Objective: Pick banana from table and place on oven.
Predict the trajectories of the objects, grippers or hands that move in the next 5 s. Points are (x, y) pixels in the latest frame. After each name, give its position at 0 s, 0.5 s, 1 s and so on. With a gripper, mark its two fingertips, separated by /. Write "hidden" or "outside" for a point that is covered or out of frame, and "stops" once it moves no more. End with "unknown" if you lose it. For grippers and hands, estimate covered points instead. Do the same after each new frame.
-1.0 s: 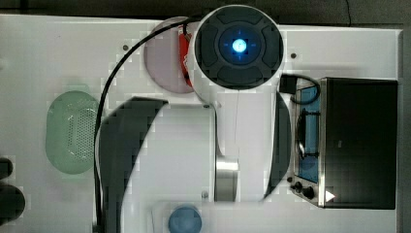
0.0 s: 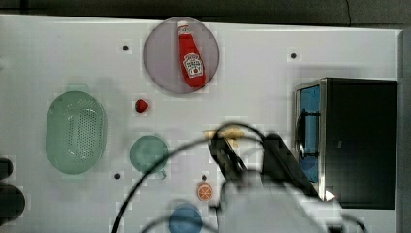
yellow peeled banana: (227, 135) (227, 135) (227, 135) (227, 135) hidden hidden (226, 117) (257, 115) (347, 106) (373, 139) (369, 138)
gripper: (252, 190)/(225, 149) (228, 162)/(209, 135) (232, 151)/(216, 127) (237, 152)/(223, 129) (228, 147)/(221, 137) (227, 143)/(222, 134) (228, 132)/(218, 119) (258, 132)/(248, 116) (334, 132)/(324, 117) (395, 158)/(386, 145) (397, 161)/(382, 142)

